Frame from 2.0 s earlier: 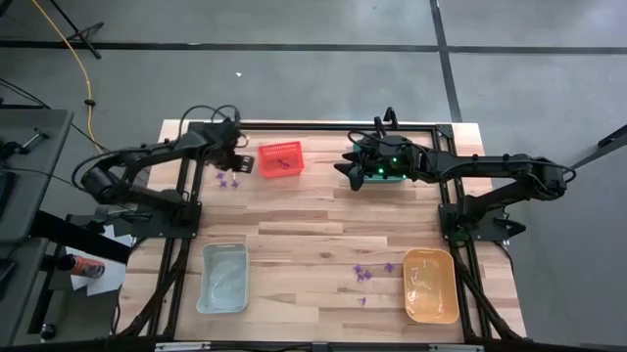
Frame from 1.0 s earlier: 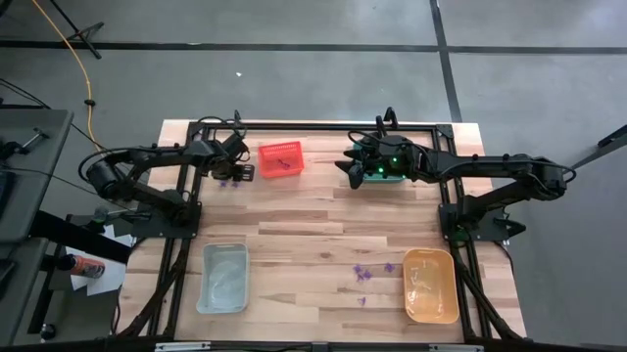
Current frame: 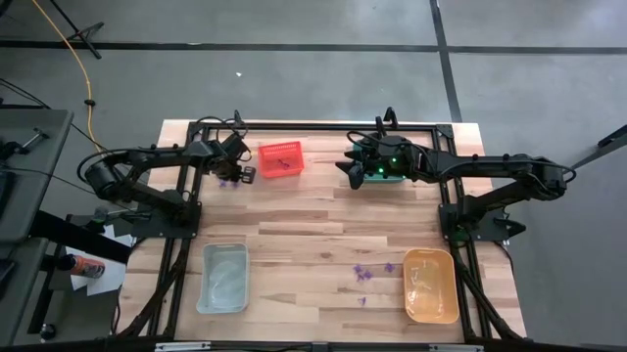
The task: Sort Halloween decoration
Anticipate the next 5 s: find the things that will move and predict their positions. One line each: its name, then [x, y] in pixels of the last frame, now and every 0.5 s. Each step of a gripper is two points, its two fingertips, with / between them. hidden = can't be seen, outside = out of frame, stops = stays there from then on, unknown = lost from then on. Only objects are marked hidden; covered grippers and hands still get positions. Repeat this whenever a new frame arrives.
small orange spider: hidden [255, 168] [274, 154] [304, 170] [367, 210] [402, 248] [414, 264] [415, 270] stops
robot's left gripper: [237, 178]/[237, 178] [255, 168]/[255, 168] [278, 151]/[278, 152] [299, 165]/[299, 165] [369, 208]/[369, 208] [410, 252]/[409, 252] [413, 263]/[411, 266] [403, 239]/[401, 249] [345, 184]/[346, 190] [297, 194]/[297, 200] [282, 183]/[282, 188]
robot's right gripper: [336, 164]/[344, 155] [335, 163]/[343, 154] [328, 161]/[332, 149] [342, 140]/[344, 128] [371, 124]/[373, 112] [375, 122]/[377, 110] [375, 123]/[376, 112] [373, 124]/[375, 113] [373, 125]/[376, 113] [361, 141]/[363, 135] [349, 253]/[354, 249]

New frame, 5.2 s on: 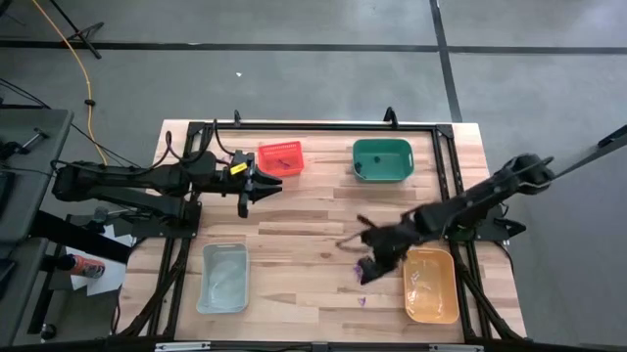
small purple spider: [362, 300] hidden hidden hidden hidden hidden hidden hidden hidden [292, 169] [290, 160]
robot's left gripper: [282, 183]/[282, 189] [283, 184]/[282, 189] [281, 188]/[281, 193] [281, 190]/[281, 195] [280, 190]/[281, 196] [280, 190]/[280, 196] [280, 191]/[280, 196] [280, 192]/[280, 197] [280, 187]/[281, 192] [282, 166]/[283, 172] [278, 158]/[279, 164]
robot's right gripper: [361, 282]/[371, 277] [360, 305]/[374, 302] [356, 303]/[371, 301] [359, 303]/[374, 304] [362, 300]/[370, 301] [364, 300]/[369, 300] [362, 296]/[362, 296] [337, 254]/[337, 254] [304, 200]/[304, 200] [296, 166]/[296, 166] [293, 161]/[293, 161]

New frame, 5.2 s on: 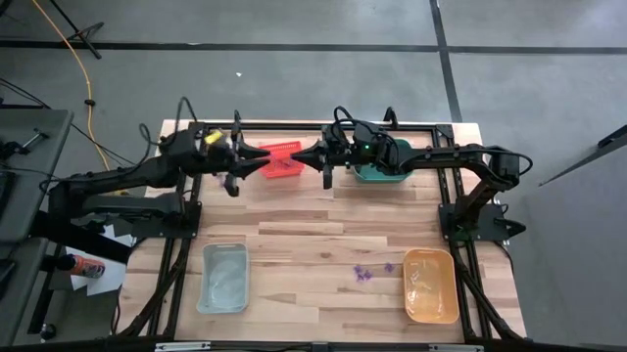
robot's left gripper: [271, 155]/[271, 161] [261, 146]/[261, 152] [259, 143]/[258, 149] [259, 143]/[258, 149] [259, 143]/[258, 149] [260, 143]/[259, 149] [261, 146]/[261, 151] [263, 150]/[263, 156] stops
robot's right gripper: [293, 156]/[293, 156] [281, 144]/[281, 144] [284, 152]/[284, 152] [283, 156]/[287, 154] [290, 159]/[296, 151] [324, 201]/[328, 192] [360, 265]/[364, 253] [357, 295]/[366, 286] [359, 284]/[367, 276] [360, 278]/[365, 273] [356, 285]/[361, 280]

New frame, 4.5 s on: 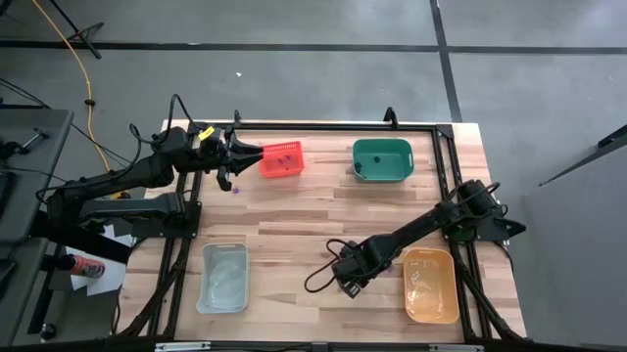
robot's left gripper: [263, 151]/[263, 156] [263, 151]/[263, 156] [263, 150]/[263, 155] [263, 150]/[263, 156] [263, 147]/[263, 153] [276, 150]/[275, 156] [281, 156]/[280, 162] [280, 154]/[280, 154] [279, 152]/[279, 152] [252, 127]/[252, 127] [250, 127]/[250, 127]
robot's right gripper: [360, 278]/[365, 273] [356, 285]/[361, 280] [362, 281]/[363, 280] [379, 242]/[379, 242] [353, 197]/[353, 197] [327, 158]/[327, 158] [321, 156]/[321, 156] [321, 156]/[321, 156] [321, 156]/[321, 156] [286, 147]/[286, 147] [282, 154]/[282, 154]

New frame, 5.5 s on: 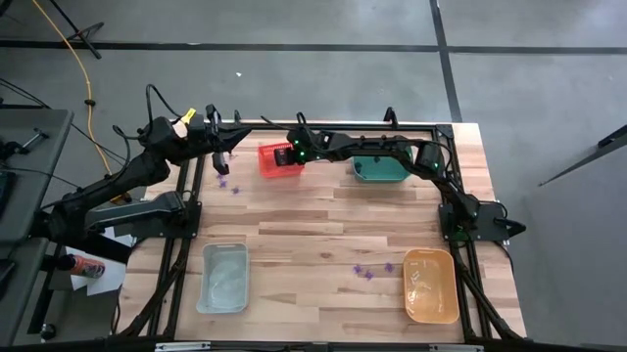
robot's left gripper: [251, 129]/[251, 129] [251, 129]/[251, 130] [252, 130]/[252, 130] [264, 144]/[264, 144] [276, 157]/[276, 157] [280, 159]/[280, 159] [289, 164]/[289, 164] [284, 148]/[284, 148] [233, 152]/[240, 153] [224, 153]/[234, 154] [226, 154]/[233, 155]
robot's right gripper: [283, 159]/[286, 158] [279, 153]/[288, 148] [317, 171]/[323, 164] [319, 164]/[320, 152] [316, 162]/[316, 162] [316, 166]/[316, 166] [317, 169]/[317, 169] [323, 163]/[323, 163] [327, 163]/[327, 163] [330, 166]/[330, 166] [333, 168]/[333, 168]

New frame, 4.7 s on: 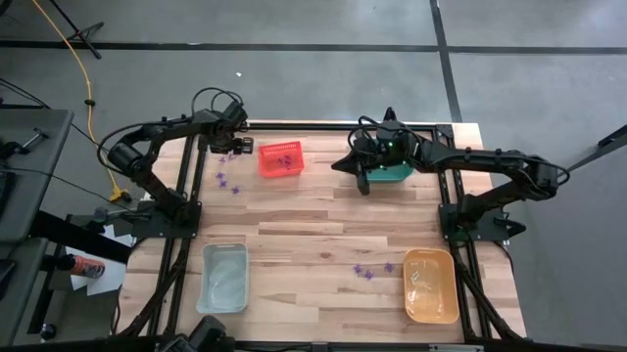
small purple spider: [231, 156] hidden hidden [231, 156] [231, 156] hidden hidden hidden [295, 155] [294, 138] hidden
robot's left gripper: [226, 152]/[234, 152] [227, 157]/[234, 157] [225, 154]/[233, 154] [226, 154]/[233, 153] [228, 155]/[231, 154] [234, 152]/[234, 152] [248, 131]/[248, 131] [288, 152]/[288, 152] [293, 156]/[293, 156] [289, 136]/[289, 136] [276, 157]/[276, 157]

